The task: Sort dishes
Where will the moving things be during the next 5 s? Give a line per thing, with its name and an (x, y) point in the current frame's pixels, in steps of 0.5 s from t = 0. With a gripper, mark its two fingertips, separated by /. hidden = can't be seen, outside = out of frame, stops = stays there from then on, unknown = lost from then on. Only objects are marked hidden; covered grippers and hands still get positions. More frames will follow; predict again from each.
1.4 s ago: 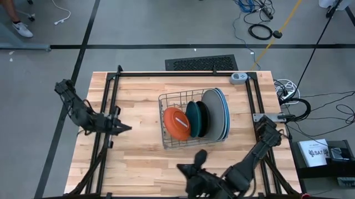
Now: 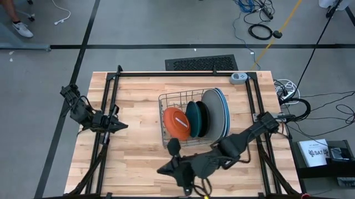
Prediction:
robot's right gripper: (156, 171)/(156, 171) (184, 134)/(184, 134) (227, 118)/(227, 118) (229, 123)/(229, 123) (227, 127)/(227, 127) (226, 120)/(226, 120) stops

